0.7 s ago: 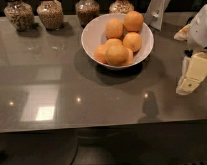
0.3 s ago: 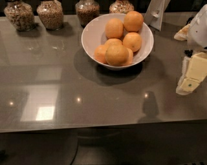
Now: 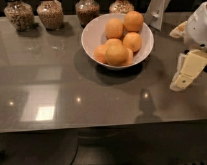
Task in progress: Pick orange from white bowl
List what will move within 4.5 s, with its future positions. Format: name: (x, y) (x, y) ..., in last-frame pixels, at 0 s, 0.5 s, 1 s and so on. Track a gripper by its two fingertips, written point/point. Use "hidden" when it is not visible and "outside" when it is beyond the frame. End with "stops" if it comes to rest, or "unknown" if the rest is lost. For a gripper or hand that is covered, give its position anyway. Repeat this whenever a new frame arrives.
robot gripper with cream fingers: (173, 89)/(170, 35) (150, 74)/(153, 24) (137, 69)/(142, 25) (128, 69)/(134, 30) (119, 69)/(125, 35) (117, 68)/(122, 40) (115, 63)/(118, 44) (114, 63)/(118, 44) (112, 66)/(116, 44) (110, 68)/(114, 44)

